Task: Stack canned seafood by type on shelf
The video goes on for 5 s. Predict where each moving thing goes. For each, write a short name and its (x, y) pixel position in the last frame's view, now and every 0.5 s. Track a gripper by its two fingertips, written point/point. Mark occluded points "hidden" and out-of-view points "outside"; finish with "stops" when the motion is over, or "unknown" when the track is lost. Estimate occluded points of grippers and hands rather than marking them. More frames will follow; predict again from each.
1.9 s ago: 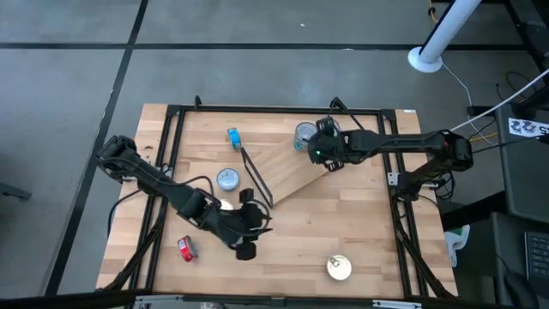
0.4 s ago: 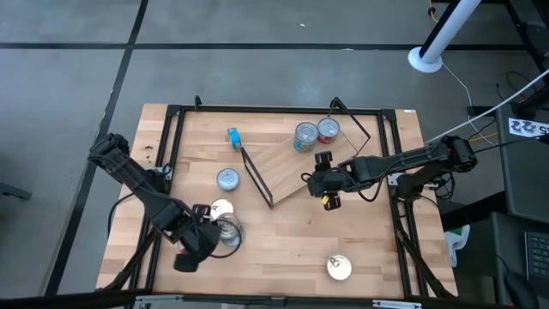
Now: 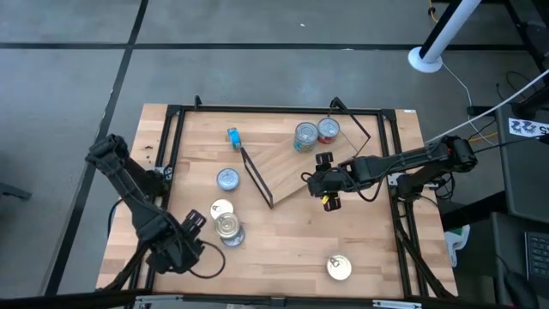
red-labelled can: hidden hidden hidden hidden hidden hidden hidden (261, 250) (299, 218) (303, 199) (308, 180)
robot's left gripper: (192, 239)/(182, 252) (193, 243)/(182, 254) (190, 247)/(179, 257) (191, 247)/(180, 257) (194, 248)/(183, 257) (193, 250)/(187, 257) (210, 261)/(207, 270) (261, 251)/(258, 261) (303, 192)/(301, 202) (307, 168)/(305, 178) (307, 164)/(306, 174)
robot's right gripper: (315, 188)/(313, 176) (316, 188)/(314, 176) (316, 188)/(314, 176) (316, 188)/(314, 176) (316, 188)/(314, 176) (322, 185)/(321, 173) (333, 176)/(332, 163) (345, 161)/(347, 147) (349, 162)/(351, 148) (331, 169)/(331, 155) (315, 174)/(315, 161)

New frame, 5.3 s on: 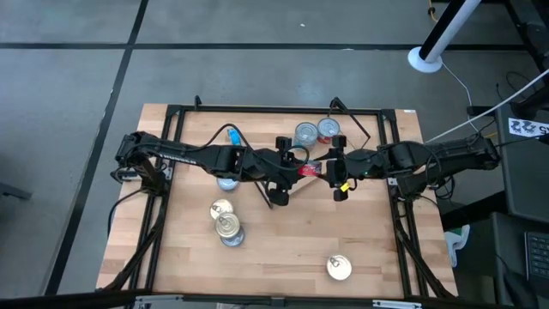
red-labelled can: (311, 168) (316, 156) (321, 144) (325, 133) hidden hidden hidden hidden hidden hidden hidden
robot's left gripper: (307, 164)/(306, 174) (306, 163)/(306, 174) (305, 156)/(305, 174) (303, 156)/(304, 174) (298, 158)/(298, 176) (298, 158)/(298, 176) (298, 158)/(298, 176) (298, 158)/(299, 176) (298, 158)/(299, 176) (298, 158)/(299, 176) (298, 166)/(298, 184)
robot's right gripper: (314, 174)/(314, 161) (314, 170)/(314, 161) (322, 157)/(323, 149) (335, 131)/(336, 124) (337, 127)/(336, 120) (336, 126)/(335, 119) (334, 126)/(334, 119) (335, 124)/(335, 117) (334, 130)/(333, 117) (339, 138)/(336, 124) (340, 135)/(338, 121)

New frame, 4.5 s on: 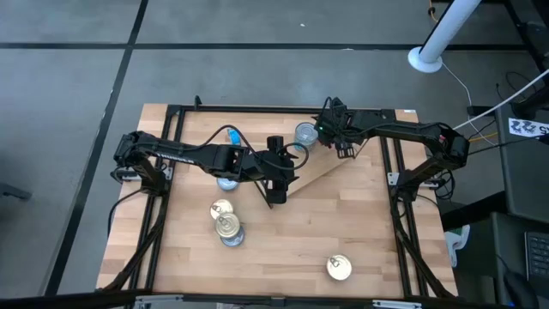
robot's left gripper: (298, 158)/(299, 176) (298, 166)/(298, 184) (286, 186)/(287, 204) (253, 200)/(256, 217) (251, 215)/(253, 233) (224, 227)/(234, 240) (211, 226)/(223, 235) (211, 223)/(219, 229) (215, 227)/(222, 231) stops
robot's right gripper: (339, 138)/(336, 124) (340, 135)/(338, 121) (349, 142)/(348, 128) (346, 144)/(347, 129) (340, 159)/(341, 144) (317, 197)/(313, 180) (304, 211)/(300, 195) (286, 225)/(281, 209) (263, 232)/(257, 220) (254, 234)/(248, 227) (249, 227)/(243, 221)

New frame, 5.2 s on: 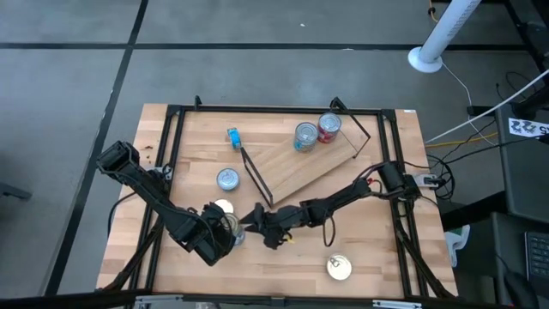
robot's right gripper: (244, 229)/(239, 222) (241, 222)/(235, 216) (243, 222)/(236, 217) (242, 218)/(236, 213) (242, 220)/(236, 215) (242, 222)/(236, 217) (244, 223)/(237, 218) (245, 223)/(238, 218) (245, 226)/(238, 220) stops

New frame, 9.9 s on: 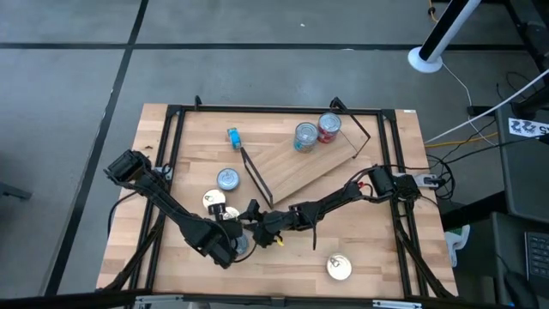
blue-labelled can with gold lid: (229, 220) (229, 220) (232, 222) (236, 223) (239, 223) (243, 228) (252, 226) (279, 228) (309, 204) (306, 180) (301, 171)
robot's left gripper: (231, 230)/(231, 230) (233, 228)/(233, 228) (234, 228)/(234, 228) (239, 229)/(239, 229) (240, 229)/(240, 231) (242, 242)/(244, 252) (246, 251)/(247, 259) (245, 250)/(246, 257) (250, 244)/(250, 249) (256, 234)/(256, 239) (258, 229)/(258, 235)
robot's right gripper: (244, 228)/(238, 219) (245, 229)/(238, 220) (245, 226)/(239, 217) (245, 226)/(239, 217) (244, 224)/(240, 218) (246, 231)/(242, 225) (253, 232)/(250, 227) (286, 234)/(281, 226) (318, 211)/(316, 203) (311, 185)/(310, 177) (301, 174)/(301, 164)

